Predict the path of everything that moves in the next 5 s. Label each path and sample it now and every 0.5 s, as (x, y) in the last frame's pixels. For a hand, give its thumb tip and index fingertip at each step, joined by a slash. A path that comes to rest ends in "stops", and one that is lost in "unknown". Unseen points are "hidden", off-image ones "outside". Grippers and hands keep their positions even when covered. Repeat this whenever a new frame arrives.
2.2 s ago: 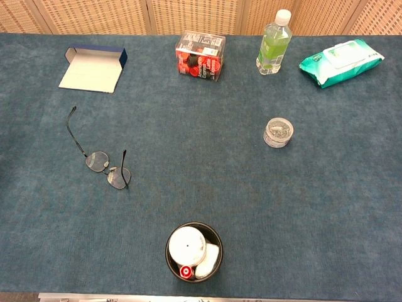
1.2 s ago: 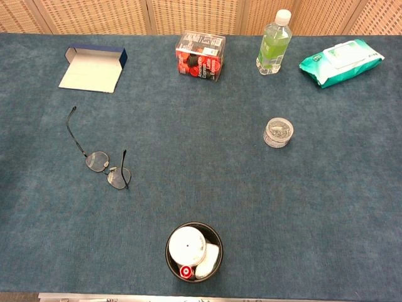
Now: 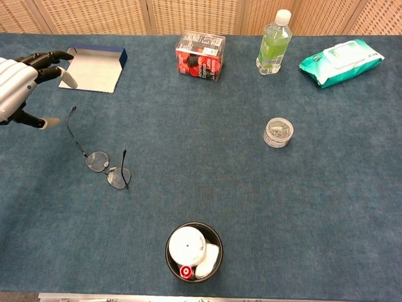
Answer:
thin dark-framed eyeglasses: (104, 162) (104, 162) (105, 164) (107, 168) (109, 172) stops
left robot hand: (59, 121)/(76, 87) (65, 118)/(80, 83) (74, 124)/(90, 90) (85, 139)/(102, 106) (97, 157)/(116, 126) (106, 167)/(126, 139) (110, 170)/(130, 142) (98, 169)/(120, 139) (80, 183)/(107, 150) (88, 201)/(120, 164) (105, 192)/(140, 132)

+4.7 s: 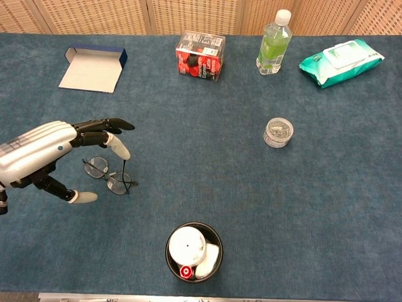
left robot hand: (97, 197)/(129, 159) (111, 189)/(148, 115) (122, 179)/(152, 101) (128, 172)/(155, 98) (124, 168)/(150, 95) (124, 174)/(150, 99) (119, 165)/(142, 92) (114, 158)/(134, 88) (111, 154)/(128, 89) (111, 155)/(129, 93) (109, 156)/(127, 94)

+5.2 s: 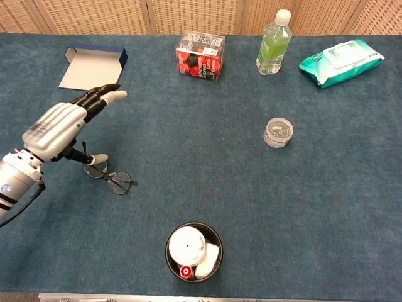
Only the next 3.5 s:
left robot hand: (107, 157)/(126, 94) (94, 154)/(112, 90) (91, 155)/(107, 94) (93, 158)/(110, 98) (89, 160)/(106, 100) (87, 159)/(103, 96) (61, 141)/(73, 66) (26, 122)/(33, 36)

